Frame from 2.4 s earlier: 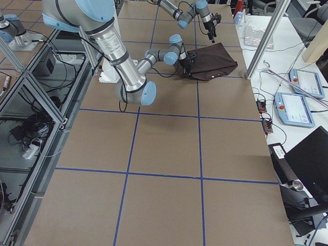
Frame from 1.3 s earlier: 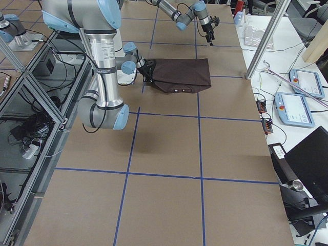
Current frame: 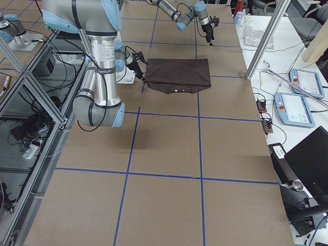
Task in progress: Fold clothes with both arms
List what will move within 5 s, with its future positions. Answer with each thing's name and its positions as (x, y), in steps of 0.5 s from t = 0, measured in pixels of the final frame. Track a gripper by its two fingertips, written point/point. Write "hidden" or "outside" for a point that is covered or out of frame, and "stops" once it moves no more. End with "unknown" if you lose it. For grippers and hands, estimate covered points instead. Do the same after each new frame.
robot's left gripper: (213, 41)/(211, 47) (213, 41)/(211, 47) (213, 41)/(211, 47) (212, 42)/(210, 47) (212, 41)/(210, 47) (212, 41)/(210, 47) (212, 41)/(210, 47) (212, 41)/(210, 47) (206, 45)/(204, 50) (183, 46)/(182, 48) (168, 47)/(168, 48)
robot's right gripper: (142, 75)/(144, 80) (142, 75)/(144, 79) (143, 77)/(144, 79) (145, 78)/(145, 78) (146, 77)/(146, 77) (147, 79)/(147, 79) (143, 84)/(143, 84) (142, 78)/(142, 81) (148, 66)/(148, 76) (155, 66)/(154, 78) (158, 66)/(156, 78)

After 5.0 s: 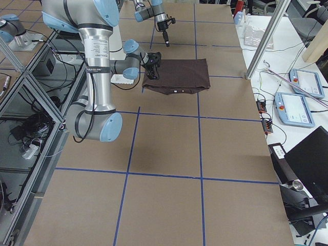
robot's left gripper: (168, 47)/(168, 48) (166, 46)/(165, 48) (163, 50)/(164, 50) (153, 57)/(155, 57) (150, 59)/(151, 60) (146, 61)/(148, 62) stops
robot's right gripper: (158, 66)/(156, 78) (159, 67)/(157, 78) (159, 67)/(157, 78) (159, 67)/(157, 79) (159, 67)/(157, 79) (159, 67)/(157, 79) (159, 67)/(157, 79) (160, 67)/(157, 79) (158, 72)/(153, 80) (154, 78)/(149, 85) (151, 82)/(147, 88)

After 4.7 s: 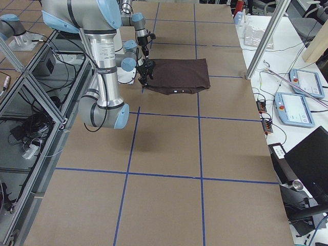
dark brown shirt: (176, 76) (176, 76) (176, 76) (176, 76) (173, 74) (171, 72) (169, 70) (170, 71) (171, 71) (173, 72) (174, 73)
robot's left gripper: (147, 62)/(147, 62) (147, 62)/(147, 62) (147, 62)/(147, 62) (147, 62)/(147, 62) (147, 61)/(147, 61) (146, 54)/(146, 54) (142, 40)/(142, 40) (152, 42)/(152, 42) (167, 43)/(167, 43) (177, 50)/(177, 50) (181, 55)/(181, 56)
robot's right gripper: (152, 79)/(148, 87) (151, 82)/(147, 89) (149, 84)/(146, 89) (149, 86)/(147, 89) (148, 87)/(148, 87) (149, 78)/(149, 79) (143, 67)/(143, 67) (150, 69)/(150, 69) (165, 70)/(165, 70) (175, 76)/(175, 76) (179, 78)/(179, 79)

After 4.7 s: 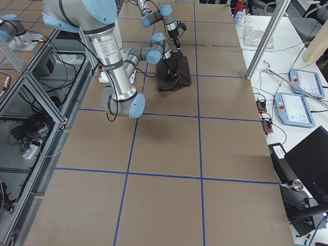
robot's left gripper: (179, 53)/(179, 53) (182, 56)/(182, 56) (183, 54)/(184, 55) (186, 48)/(186, 52) (186, 47)/(186, 51) (186, 47)/(186, 51) (185, 48)/(185, 52) (179, 53)/(180, 58) (174, 58)/(174, 63) (175, 59)/(174, 65) (181, 58)/(181, 64)
robot's right gripper: (178, 77)/(177, 77) (179, 79)/(179, 80) (181, 75)/(179, 78) (178, 66)/(175, 74) (177, 70)/(176, 78) (185, 75)/(184, 82) (195, 75)/(193, 82) (195, 70)/(193, 77) stops

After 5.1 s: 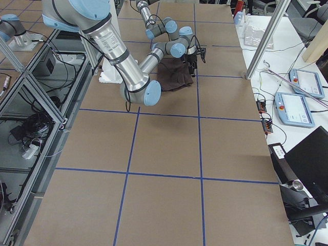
robot's left gripper: (184, 57)/(184, 64) (195, 51)/(195, 58) (196, 47)/(195, 53) stops
robot's right gripper: (196, 69)/(194, 77) (195, 69)/(193, 77) (188, 72)/(185, 78) (184, 79)/(183, 83) (184, 81)/(183, 84) (185, 83)/(185, 83) (187, 83)/(187, 83) (187, 79)/(185, 82) (186, 80)/(184, 83) stops

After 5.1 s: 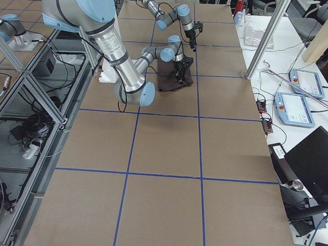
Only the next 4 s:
dark brown shirt: (174, 74) (175, 74) (176, 75) (178, 78) (181, 80) stops
robot's left gripper: (195, 46)/(194, 53) (195, 46)/(194, 53) (195, 46)/(194, 53) (195, 46)/(194, 52) (195, 46)/(194, 52) (193, 47)/(192, 53) (189, 41)/(187, 46) (189, 21)/(185, 27) (188, 7)/(186, 12)
robot's right gripper: (184, 81)/(182, 84) (183, 81)/(182, 82) (188, 82)/(188, 82) (191, 86)/(191, 86) (194, 89)/(194, 89) (199, 82)/(196, 86) (198, 77)/(196, 86) (189, 100)/(191, 110) (175, 140)/(177, 155)

